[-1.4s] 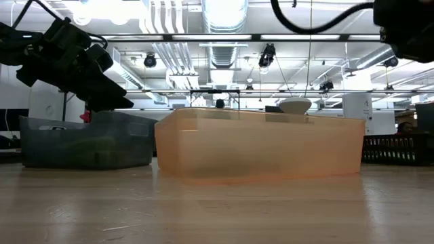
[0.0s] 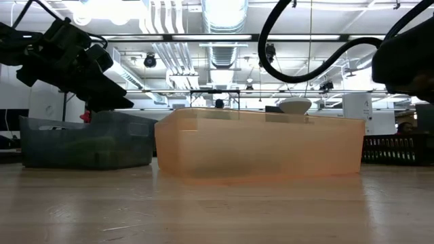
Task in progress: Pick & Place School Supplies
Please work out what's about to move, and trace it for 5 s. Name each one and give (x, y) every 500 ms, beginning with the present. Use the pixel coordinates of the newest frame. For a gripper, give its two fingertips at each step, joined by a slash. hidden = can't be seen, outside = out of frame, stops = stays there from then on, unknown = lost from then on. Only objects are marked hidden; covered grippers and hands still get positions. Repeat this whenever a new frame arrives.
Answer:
flat green stationery item: hidden hidden hidden (421, 39) (393, 40) (366, 59) (366, 85) (378, 110) (394, 123) hidden hidden
robot's right gripper: outside outside outside outside (398, 30)/(408, 32) (360, 59)/(369, 60) (359, 86)/(367, 85) (369, 110)/(378, 110) (394, 130)/(407, 128) (382, 132)/(396, 131) (372, 134)/(380, 134)

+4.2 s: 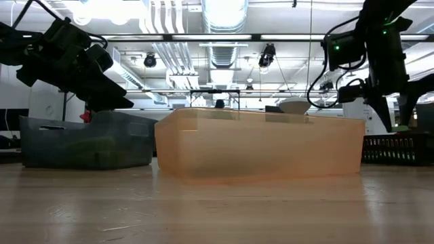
robot's left gripper: (133, 107)/(127, 94) (133, 107)/(127, 94) (133, 107)/(127, 94) (133, 107)/(127, 94) (133, 107)/(127, 94) (133, 107)/(127, 94) (133, 107)/(127, 94) (133, 107)/(127, 94) (133, 107)/(127, 94) (134, 105)/(133, 86) (133, 104)/(133, 84)
robot's right gripper: (392, 131)/(404, 130) (377, 132)/(390, 132) (374, 140)/(382, 141) (346, 119)/(355, 120) (287, 63)/(295, 69) (271, 47)/(279, 57) outside/(268, 11) outside outside outside (258, 15)/(258, 26)

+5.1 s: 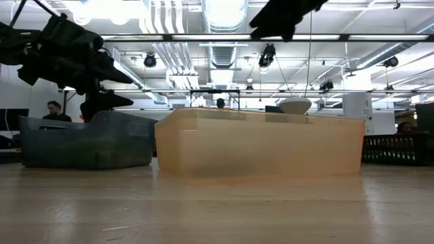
robot's left gripper: (133, 104)/(133, 84) (132, 108)/(137, 86) (131, 96)/(143, 79) (125, 65)/(142, 53) (141, 56)/(156, 39) (87, 65)/(101, 55) (27, 76)/(48, 60) outside outside outside/(4, 101) outside
robot's right gripper: (253, 25)/(253, 35) (223, 28)/(225, 36) outside outside outside stops

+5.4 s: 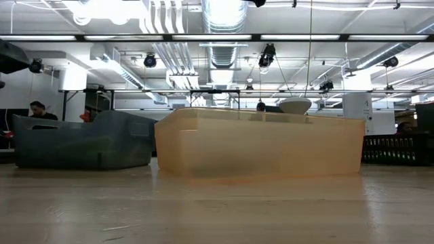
flat green stationery item: hidden hidden hidden hidden hidden hidden (78, 82) (145, 1) hidden hidden hidden
robot's left gripper: outside outside outside outside outside outside (72, 96)/(79, 90) (150, 12)/(152, 8) (175, 6)/outside (195, 25)/(197, 19) (202, 0)/outside

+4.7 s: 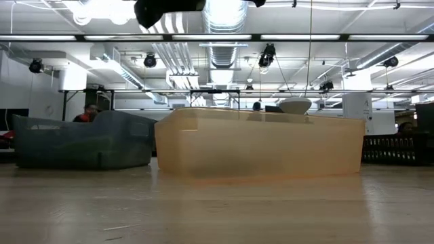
flat green stationery item: hidden hidden hidden (210, 2) (209, 4) (208, 7) (208, 8) (209, 9) (209, 9) (210, 13) (249, 32)
robot's left gripper: (203, 13)/(204, 5) (203, 6)/outside (208, 23)/(209, 17) (211, 12)/(211, 5) (210, 13)/(211, 7) (209, 20)/(209, 14) (209, 19)/(209, 13) (209, 20)/(209, 15) (208, 25)/(210, 13) (206, 29)/(210, 15) (192, 28)/(198, 19)
robot's right gripper: outside outside outside outside/(220, 3) outside/(208, 6) outside outside outside outside outside (231, 10)/(232, 14)

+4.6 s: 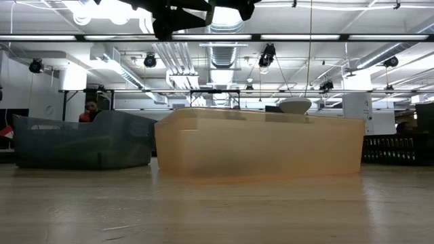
flat green stationery item: (210, 14) (259, 36) (316, 58) (355, 84) hidden hidden hidden hidden hidden hidden hidden
robot's left gripper: (206, 27)/(210, 13) (188, 28)/(195, 20) (183, 32)/(191, 26) (181, 37)/(189, 32) (180, 40)/(188, 35) (178, 43)/(186, 38) (178, 43)/(186, 39) (178, 43)/(186, 39) (179, 43)/(186, 38) (185, 29)/(192, 22) (185, 29)/(194, 19)
robot's right gripper: outside/(209, 2) (243, 19)/(246, 22) (318, 60)/(324, 61) (338, 78)/(346, 77) (368, 112)/(377, 110) (394, 139)/(405, 136) (391, 143)/(402, 141) (385, 144)/(404, 141) (365, 135)/(384, 133) (280, 53)/(289, 58) outside

